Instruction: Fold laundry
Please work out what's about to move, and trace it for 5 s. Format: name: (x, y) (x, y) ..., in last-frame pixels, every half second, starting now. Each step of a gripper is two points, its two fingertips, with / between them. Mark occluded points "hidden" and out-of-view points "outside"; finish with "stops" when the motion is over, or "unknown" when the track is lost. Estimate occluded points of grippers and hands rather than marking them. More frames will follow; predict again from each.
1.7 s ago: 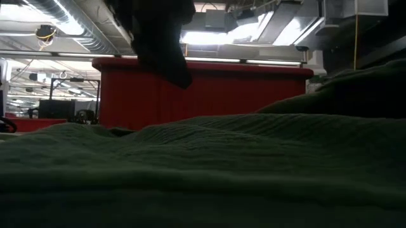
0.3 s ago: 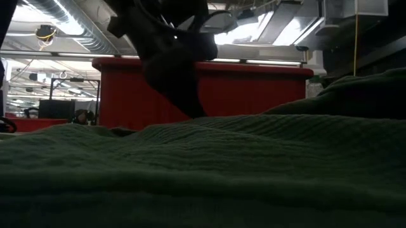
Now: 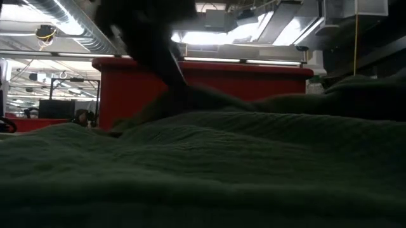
dark green button-up shirt: (216, 162) (207, 149) (208, 149) (207, 148) (207, 148) (207, 148) (207, 148) (209, 152) (219, 154) stops
left gripper: (183, 94)/(188, 91) (76, 82)/(85, 79) (77, 84)/(86, 77) (145, 67)/(153, 63) (139, 102)/(151, 97) (143, 130)/(152, 127) (142, 129)/(147, 128) (134, 103)/(139, 101) (127, 97)/(131, 95) (136, 94)/(141, 92) (150, 89)/(154, 87)

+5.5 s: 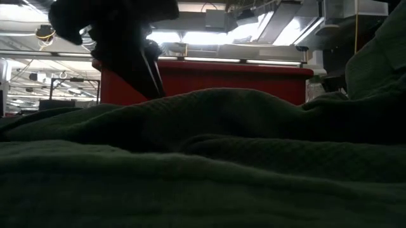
dark green button-up shirt: (220, 156) (220, 156) (220, 156) (218, 156) (216, 156) (214, 156) (214, 156) (213, 159) (204, 172) stops
left gripper: (160, 109)/(167, 105) (156, 127)/(173, 122) (154, 125)/(162, 122) (149, 106)/(156, 104) (144, 87)/(150, 85) (140, 72)/(146, 70) (140, 72)/(146, 70) (140, 72)/(146, 70) (139, 72)/(149, 70) (119, 54)/(127, 51) (68, 69)/(76, 66)
right gripper: outside outside outside outside outside (331, 67)/(337, 68) (332, 70)/(339, 71) (329, 68)/(337, 69) (326, 67)/(340, 68) (347, 49)/(362, 50) (371, 41)/(386, 39)

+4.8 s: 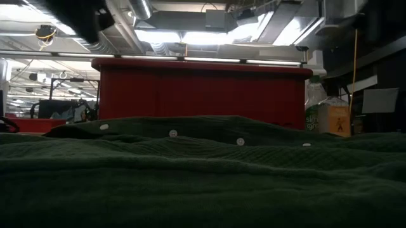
dark green button-up shirt: (203, 174) (203, 174) (203, 174) (203, 174) (203, 174) (203, 174) (203, 174) (203, 174) (198, 173) (191, 160) (189, 106)
left gripper: (90, 44)/(98, 41) (34, 107)/(43, 103) (0, 146)/(8, 141) (0, 146)/(3, 140) (0, 142)/(1, 136) (0, 134)/(2, 130) (0, 109)/(7, 103) outside outside outside outside

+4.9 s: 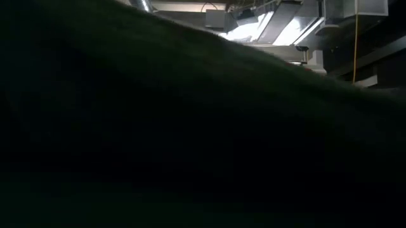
dark green button-up shirt: (181, 114) (199, 116) (203, 125) (208, 134) (213, 146) stops
left gripper: outside (57, 53)/(66, 50) (83, 65)/(91, 62) (89, 71)/(95, 69) (94, 78)/(98, 75) (28, 69)/(37, 67) (11, 104)/(24, 103) (12, 135)/(27, 136) (25, 144)/(42, 144) (33, 147)/(48, 148) (36, 148)/(49, 148)

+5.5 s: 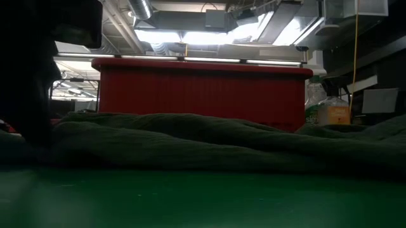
dark green button-up shirt: (213, 145) (213, 145) (213, 145) (213, 145) (213, 145) (213, 145) (213, 145) (216, 143) (220, 139) (213, 145) (213, 147)
left gripper: (39, 148)/(49, 148) (30, 152)/(43, 152) (20, 157)/(37, 156) (22, 159)/(36, 158) (28, 160)/(37, 159) (29, 160)/(38, 159) (29, 160)/(38, 159) (20, 152)/(26, 151) (0, 136)/(0, 134) outside outside

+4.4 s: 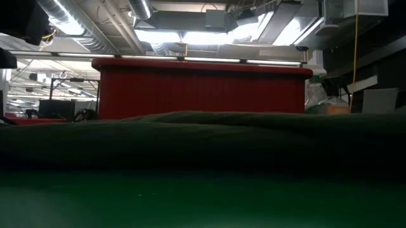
dark green button-up shirt: (213, 144) (213, 146) (213, 149) (213, 149) (213, 149) (213, 149) (213, 149) (213, 149) (213, 149) (213, 151) (220, 135)

